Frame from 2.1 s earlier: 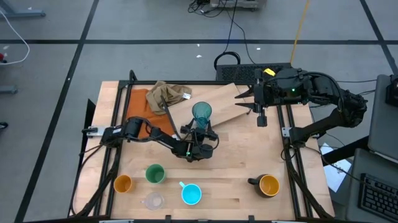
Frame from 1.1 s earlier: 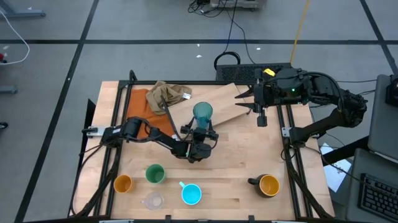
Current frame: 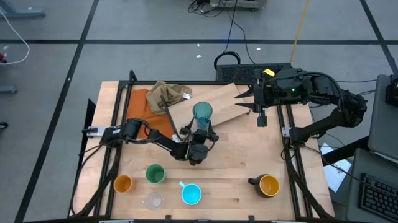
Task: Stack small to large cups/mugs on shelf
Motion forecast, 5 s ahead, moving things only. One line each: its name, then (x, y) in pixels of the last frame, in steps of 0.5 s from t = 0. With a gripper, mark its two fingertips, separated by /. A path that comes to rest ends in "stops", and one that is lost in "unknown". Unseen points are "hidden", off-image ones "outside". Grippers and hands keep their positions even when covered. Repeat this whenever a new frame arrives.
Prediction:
robot's left gripper: (195, 117)/(211, 121) (196, 117)/(211, 122) (195, 116)/(211, 120) (195, 116)/(211, 120) (195, 115)/(211, 118) (196, 118)/(212, 122) (197, 127)/(213, 133) (192, 139)/(206, 148) (184, 150)/(186, 151) (149, 141)/(149, 142) (125, 160)/(125, 160)
robot's right gripper: (235, 104)/(235, 99) (236, 104)/(236, 99) (236, 104)/(236, 100) (236, 105)/(236, 100) (237, 105)/(236, 100) (236, 105)/(236, 100) (236, 104)/(236, 100) (236, 104)/(236, 99) (240, 100)/(240, 95) (250, 103)/(250, 98) (249, 107)/(250, 102)

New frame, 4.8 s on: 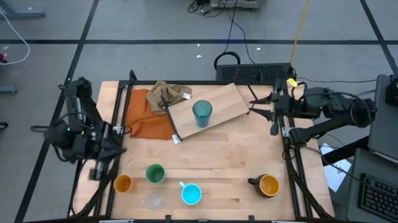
robot's left gripper: (127, 152)/(126, 153) (133, 169)/(132, 169) (154, 149)/(154, 149) (144, 139)/(144, 139) (144, 137)/(144, 138) stops
robot's right gripper: (249, 108)/(250, 103) (248, 105)/(249, 100) (241, 111)/(242, 106) (242, 118)/(243, 114) (232, 123)/(233, 118) (229, 120)/(229, 119) (220, 119)/(220, 119) (216, 118)/(216, 118) (214, 115)/(214, 115) (214, 114)/(214, 114) (215, 110)/(215, 110)

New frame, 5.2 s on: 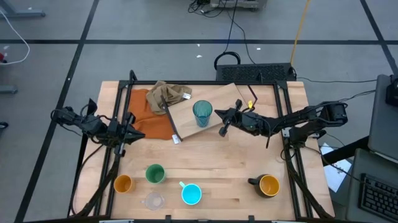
robot's left gripper: (145, 136)/(145, 137) (145, 136)/(145, 137) (146, 136)/(145, 137) (146, 135)/(145, 137) (146, 135)/(145, 137) (145, 135)/(145, 136) (150, 137)/(149, 139) (156, 140)/(154, 148) (155, 155)/(154, 163) (150, 162)/(151, 167) (148, 169)/(150, 173)
robot's right gripper: (214, 110)/(214, 110) (214, 111)/(214, 111) (216, 118)/(216, 118) (221, 136)/(221, 136) (228, 150)/(227, 146) (231, 155)/(229, 145) stops

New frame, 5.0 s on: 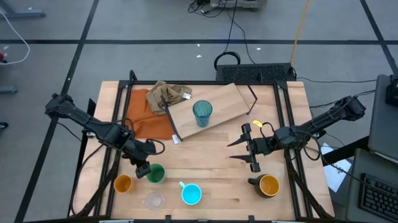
robot's left gripper: (148, 169)/(150, 173) (150, 165)/(152, 169) (150, 164)/(152, 168) (151, 166)/(153, 170) (166, 162)/(164, 169) (176, 158)/(174, 167) (165, 146)/(167, 160) (159, 159)/(162, 168) (155, 166)/(159, 175) (153, 167)/(158, 175) (154, 171)/(158, 179)

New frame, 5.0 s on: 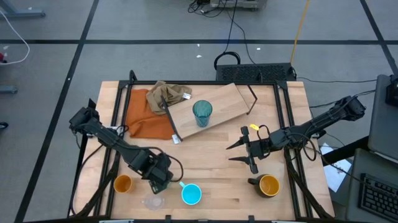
green plastic cup: hidden hidden hidden hidden hidden (152, 173) (164, 159) (173, 151) stops
robot's left gripper: (154, 171)/(158, 179) (153, 172)/(157, 180) (155, 172)/(157, 178) (157, 173)/(157, 173) (156, 174)/(156, 174) (151, 164)/(151, 164) (161, 148)/(161, 148) (170, 142)/(170, 142) stops
robot's right gripper: (228, 158)/(226, 149) (228, 158)/(226, 149) (228, 158)/(226, 149) (228, 158)/(226, 149) (228, 157)/(226, 148) (226, 152)/(224, 143) (225, 148)/(224, 138) (219, 151)/(218, 135) (202, 157)/(200, 141) (188, 160)/(184, 144) (183, 159)/(180, 143)

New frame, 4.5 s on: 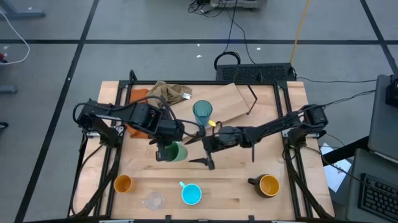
green plastic cup: (175, 152) (176, 151) (177, 149) (178, 149) (178, 149) (177, 149) (177, 149) (177, 148) (179, 139) (193, 119) (211, 104)
robot's left gripper: (170, 142)/(170, 142) (170, 141)/(170, 141) (173, 138)/(173, 138) (175, 137)/(175, 137) (175, 137)/(175, 137) (176, 135)/(176, 138) (177, 131)/(177, 141) (173, 124)/(175, 138) (161, 103)/(163, 119) (130, 96)/(132, 115) (114, 85)/(113, 102)
robot's right gripper: (188, 160)/(184, 144) (183, 159)/(180, 143) (183, 160)/(179, 145) (183, 160)/(179, 146) (183, 160)/(179, 146) (183, 160)/(179, 146) (183, 160)/(179, 146) (182, 157)/(179, 144) (183, 147)/(181, 132) (199, 127)/(200, 111) (213, 121)/(215, 105)

